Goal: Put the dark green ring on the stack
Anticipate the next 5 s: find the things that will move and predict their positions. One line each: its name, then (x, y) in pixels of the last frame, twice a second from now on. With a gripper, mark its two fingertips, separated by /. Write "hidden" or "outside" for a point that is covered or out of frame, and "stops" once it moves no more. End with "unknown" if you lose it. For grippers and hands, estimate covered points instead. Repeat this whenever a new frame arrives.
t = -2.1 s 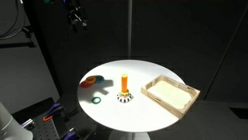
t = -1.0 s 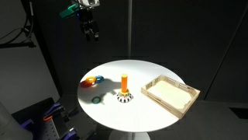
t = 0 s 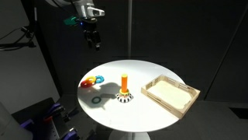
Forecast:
gripper: (97, 51)/(91, 48) (96, 65)/(90, 61) (93, 79)/(88, 73) (92, 84)/(87, 77) (92, 90)/(88, 83) (94, 98)/(91, 90) (97, 102)/(93, 94) (98, 103)/(94, 96) (99, 104)/(95, 97) stops

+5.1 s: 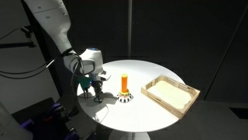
dark green ring: (98, 100) (104, 93) (109, 86) (114, 80) (118, 77) (121, 75) (123, 75) (126, 78) (126, 80) (126, 79) (125, 77)
orange stacking peg with striped base: (124, 90) (124, 90) (124, 90) (124, 90) (124, 90) (124, 90) (125, 91) (126, 91) (127, 93) (128, 94) (129, 95)
gripper: (100, 102)/(97, 97) (107, 96)/(104, 91) (111, 88)/(108, 83) (116, 82)/(113, 76) (120, 80)/(118, 74) (124, 78)/(121, 72) (125, 78)/(123, 72) (128, 81)/(125, 76) (128, 83)/(127, 77) (127, 82)/(125, 76) (126, 78)/(125, 72)

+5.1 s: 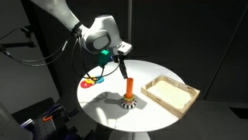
dark green ring: (125, 76) (129, 74) (133, 73) (134, 74) (133, 75) (131, 74) (132, 75) (132, 76) (131, 78) stops
gripper: (127, 78)/(125, 72) (131, 76)/(129, 70) (135, 74)/(132, 68) (136, 75)/(133, 69) (135, 78)/(132, 71) (133, 76)/(129, 70) (133, 77)/(129, 71) (134, 77)/(130, 72) (133, 80)/(130, 75) stops

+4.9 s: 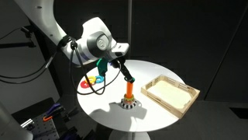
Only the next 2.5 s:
dark green ring: (129, 79) (129, 79) (130, 78) (130, 86) (129, 95) (129, 96)
gripper: (133, 82)/(129, 77) (132, 82)/(129, 76) (133, 81)/(130, 75) (134, 83)/(130, 77) (133, 85)/(129, 77) (126, 87)/(123, 79)

